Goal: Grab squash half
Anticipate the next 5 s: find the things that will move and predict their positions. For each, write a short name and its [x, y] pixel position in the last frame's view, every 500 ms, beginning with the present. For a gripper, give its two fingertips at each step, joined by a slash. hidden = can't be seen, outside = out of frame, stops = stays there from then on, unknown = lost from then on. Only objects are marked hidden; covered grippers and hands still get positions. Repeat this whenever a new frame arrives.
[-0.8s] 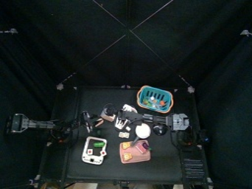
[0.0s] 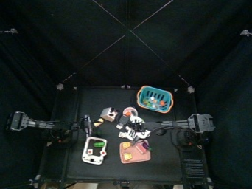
robot's left gripper: [102, 122]/[103, 130] [102, 127]/[102, 135] stops
robot's right gripper: [127, 132]/[129, 126] [127, 140]/[129, 134] [127, 145]/[127, 138] [126, 148]/[127, 140] [126, 150]/[126, 141] stops

